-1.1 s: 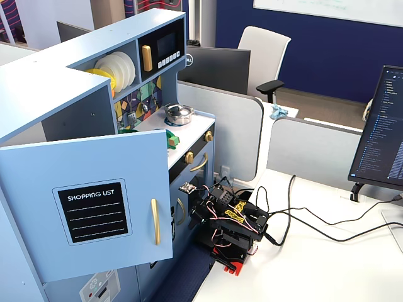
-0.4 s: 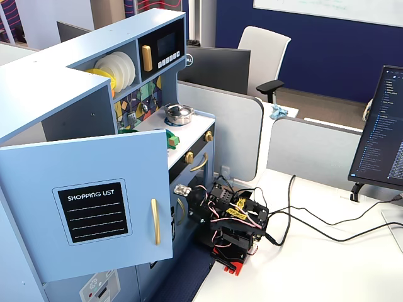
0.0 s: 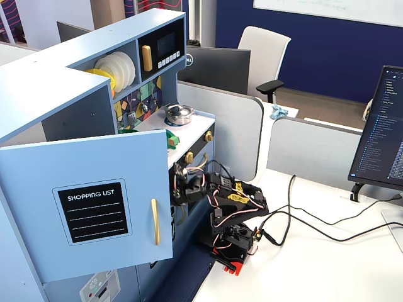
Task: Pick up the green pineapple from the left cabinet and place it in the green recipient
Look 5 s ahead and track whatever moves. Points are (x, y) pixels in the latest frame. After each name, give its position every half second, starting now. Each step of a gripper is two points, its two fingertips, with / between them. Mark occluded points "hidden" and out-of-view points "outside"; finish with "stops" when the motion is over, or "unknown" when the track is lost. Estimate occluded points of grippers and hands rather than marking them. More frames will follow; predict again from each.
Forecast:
green toy pineapple: hidden hidden hidden hidden hidden hidden hidden hidden hidden (165, 150) (146, 129)
black robot gripper: (166, 214)/(164, 210) (148, 206)/(147, 198) (134, 207)/(133, 193) (124, 208)/(123, 191) (116, 207)/(115, 190) (108, 206)/(107, 189) (103, 204)/(102, 191) (117, 199)/(116, 189) (143, 184)/(143, 174) (158, 160)/(159, 149) (140, 136)/(143, 127)

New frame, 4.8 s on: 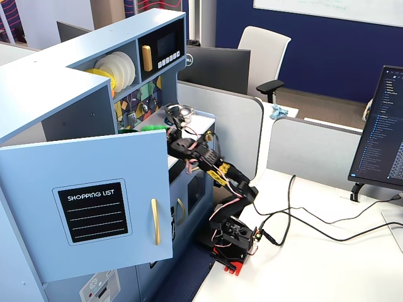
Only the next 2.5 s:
green toy pineapple: (154, 131) (134, 126) hidden hidden hidden hidden
black robot gripper: (148, 138)/(150, 129) (128, 133)/(132, 125) (125, 134)/(128, 124) (131, 135)/(132, 124) (164, 174)/(162, 162) (183, 213)/(175, 206)

